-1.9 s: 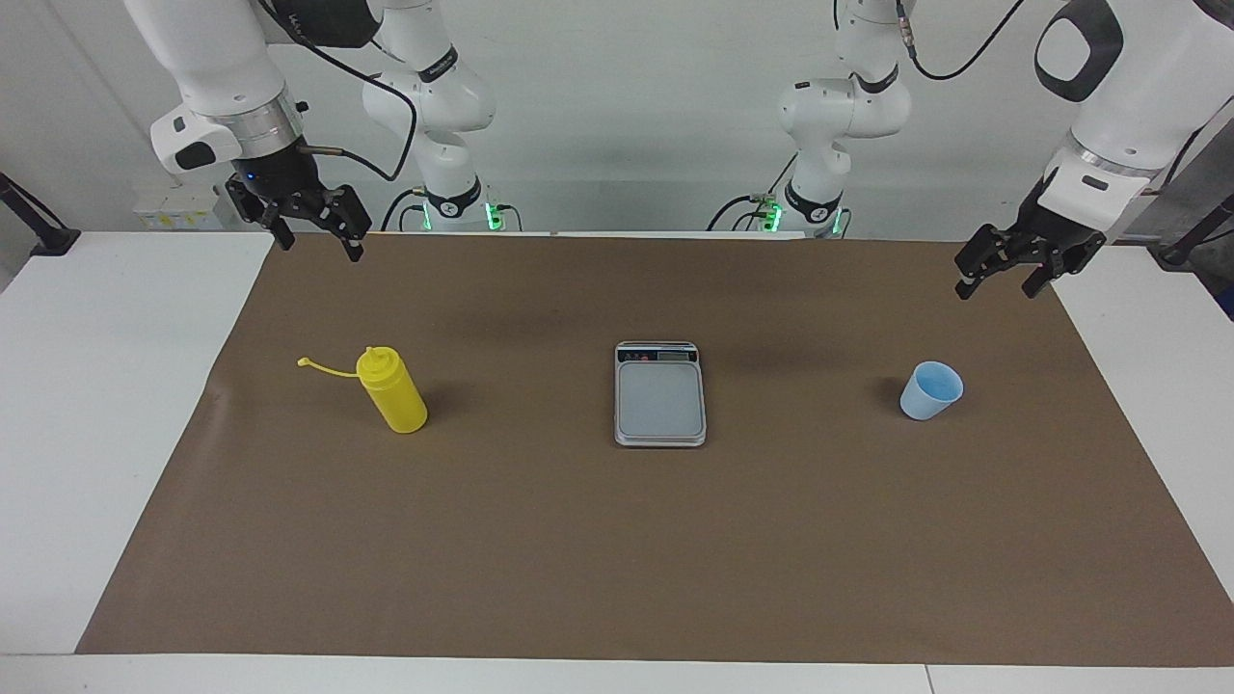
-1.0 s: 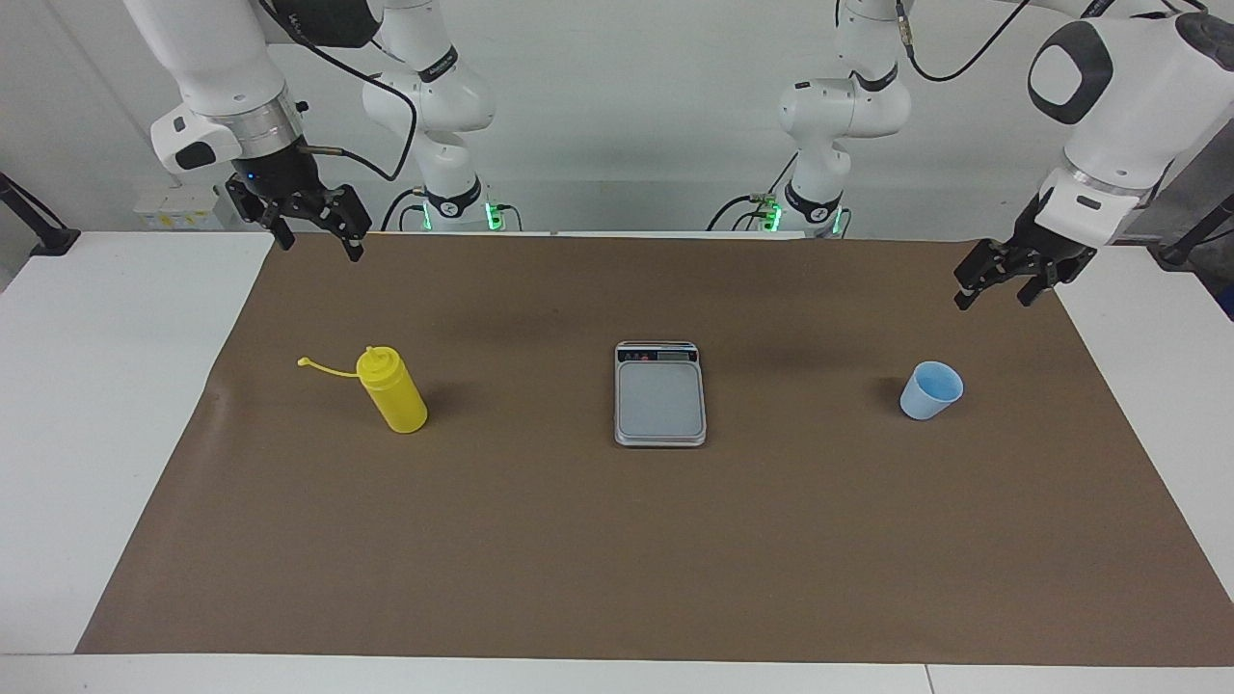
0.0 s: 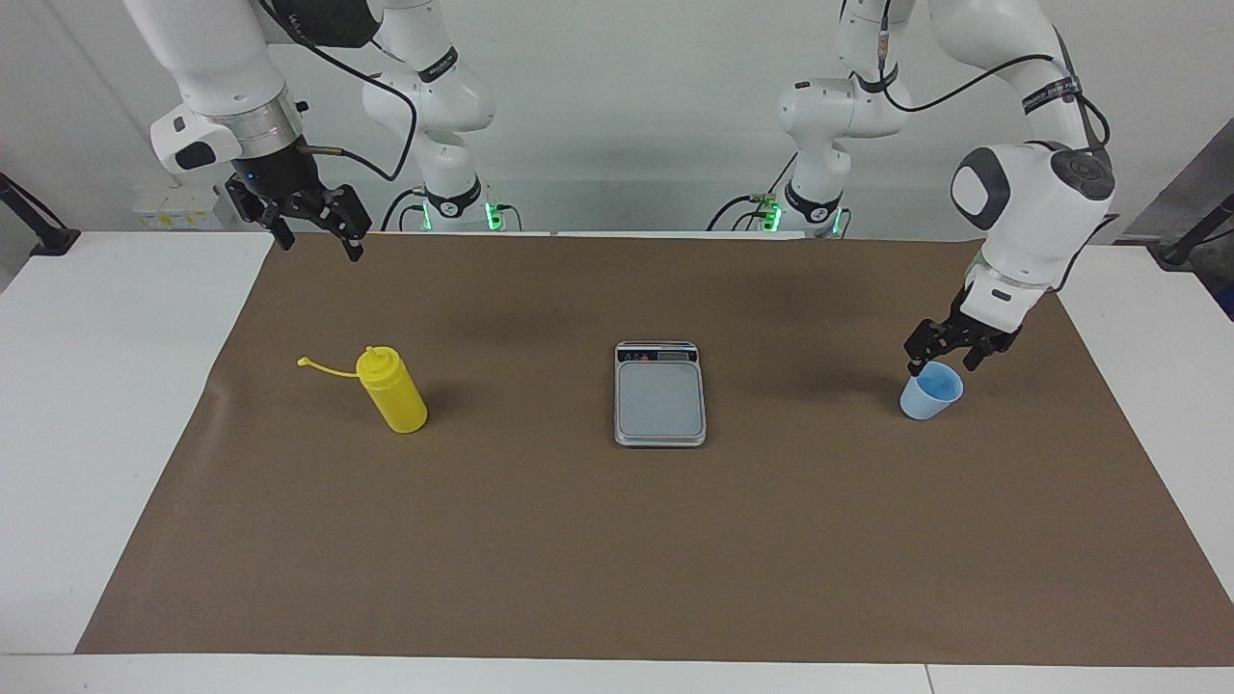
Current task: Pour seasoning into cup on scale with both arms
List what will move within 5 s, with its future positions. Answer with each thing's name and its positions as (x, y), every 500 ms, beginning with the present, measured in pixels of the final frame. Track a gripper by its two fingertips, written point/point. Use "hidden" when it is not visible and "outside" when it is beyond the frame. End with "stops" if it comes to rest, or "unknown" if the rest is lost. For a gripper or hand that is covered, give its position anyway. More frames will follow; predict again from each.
light blue cup: (931, 389) (931, 389) (931, 389) (931, 389) (931, 389) (931, 391) (931, 393) (930, 393) (934, 397) (903, 396) (873, 393)
robot's left gripper: (920, 370)/(971, 364) (910, 381)/(960, 376) (895, 383)/(944, 378) (887, 386)/(935, 381) (888, 390)/(931, 385) (889, 393)/(923, 389) (895, 393)/(919, 392) (907, 394)/(912, 394) (918, 398)/(920, 397) (881, 401)/(883, 401) (823, 388)/(824, 388)

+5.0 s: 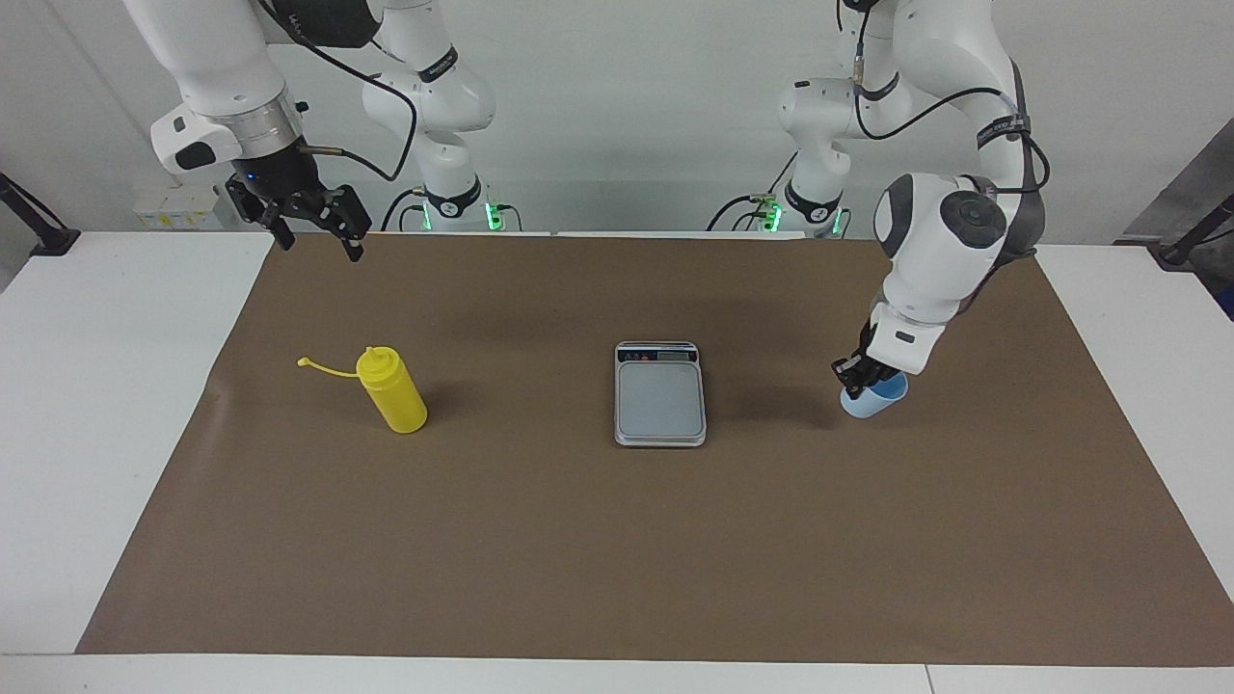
light blue cup: (873, 393) (796, 368) (765, 355) (739, 360) (707, 370) (691, 378) (687, 381) (683, 382) (676, 388) stops
robot's left gripper: (822, 388)/(824, 388) (777, 373)/(779, 372) (737, 359)/(739, 358) (699, 378)/(701, 377) (680, 385)/(681, 384) (671, 394)/(672, 393) (667, 396)/(668, 395) (661, 399)/(662, 398) (655, 403)/(656, 401) (646, 410)/(663, 397) (646, 412)/(668, 395)

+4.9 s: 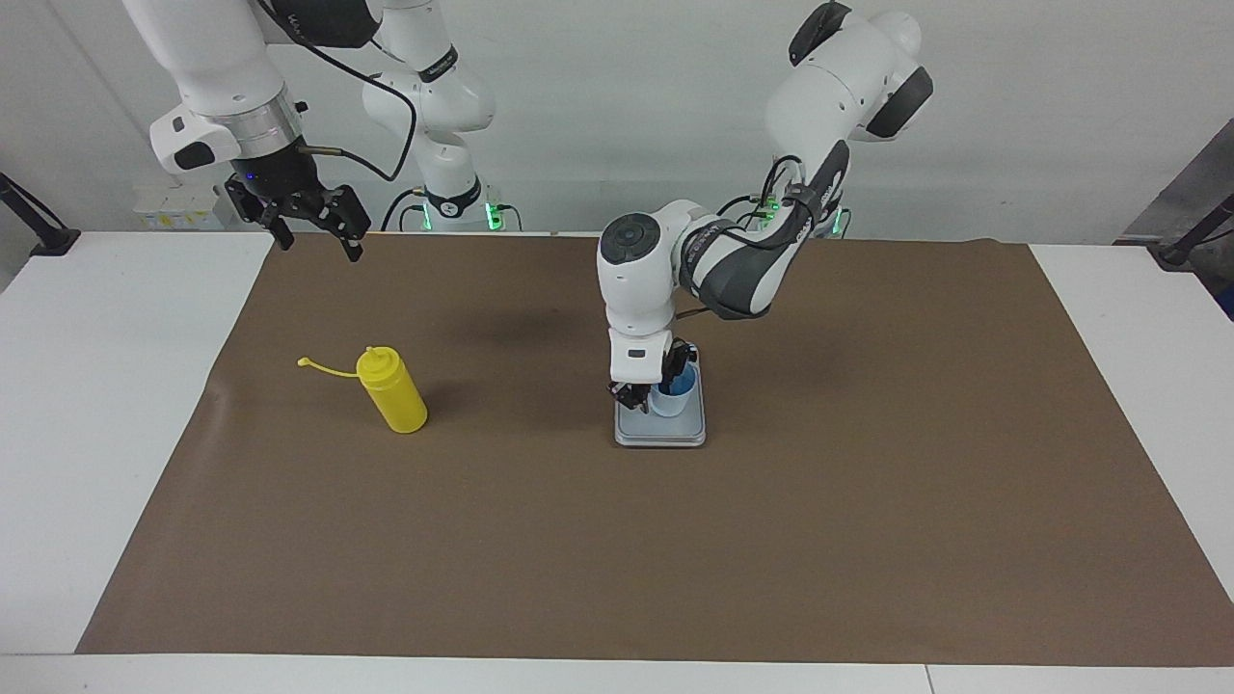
robot's left gripper: (645, 413)/(667, 395) (648, 407)/(671, 390) (665, 386)/(690, 368) (747, 346)/(777, 331) (829, 330)/(861, 319) (945, 298)/(981, 293) (916, 307)/(950, 303) (936, 294)/(969, 288) (956, 269)/(996, 262) (941, 270)/(994, 264) (935, 260)/(998, 253)
robot's right gripper: (285, 244)/(349, 255) (288, 244)/(352, 254) (286, 252)/(355, 252) (268, 275)/(335, 258) (263, 302)/(323, 271) (274, 320)/(326, 281) (284, 346)/(328, 303) (310, 370)/(350, 327) (350, 396)/(383, 353) (367, 397)/(397, 352) (380, 408)/(411, 363)

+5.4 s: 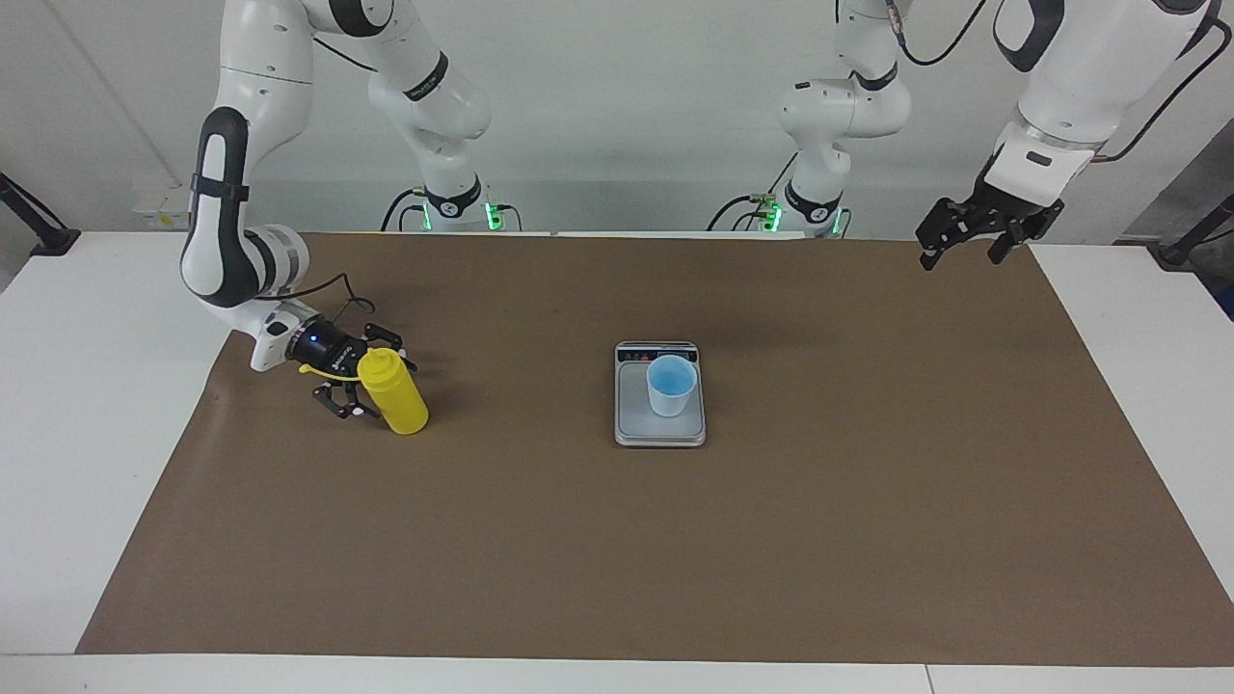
yellow squeeze bottle: (393, 389) (393, 389) (398, 390) (414, 393) (447, 398) (495, 402) (544, 398) (575, 393) (579, 392) (590, 388) (586, 384)
robot's right gripper: (383, 415)/(416, 371) (387, 418)/(419, 373) (398, 413)/(419, 385) (419, 416)/(436, 391) (445, 419)/(464, 395) (502, 426)/(523, 404) (556, 416)/(575, 397) (568, 416)/(584, 397) (576, 414)/(590, 395) (584, 409)/(595, 389) (580, 403)/(591, 383)

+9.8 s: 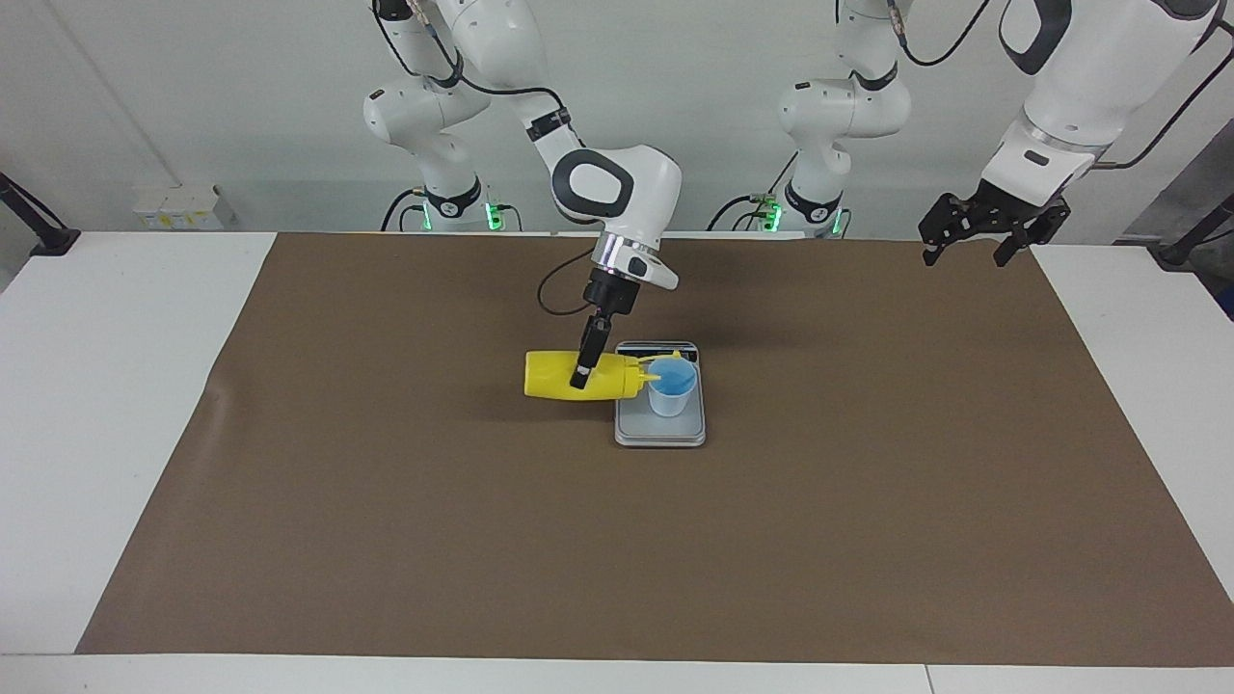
yellow squeeze bottle: (584, 376) (577, 379) (557, 385) (530, 396) (502, 405) (493, 407) (494, 407) (496, 409) (482, 416) (447, 422) (440, 420)
robot's right gripper: (574, 394)/(576, 389) (567, 398)/(572, 392) (550, 397)/(560, 390) (521, 414)/(535, 405) (485, 424)/(504, 415) (482, 424)/(506, 416) (476, 426)/(501, 417) (484, 430)/(510, 421) (469, 438)/(496, 428) (433, 441)/(461, 430) (408, 433)/(436, 419)

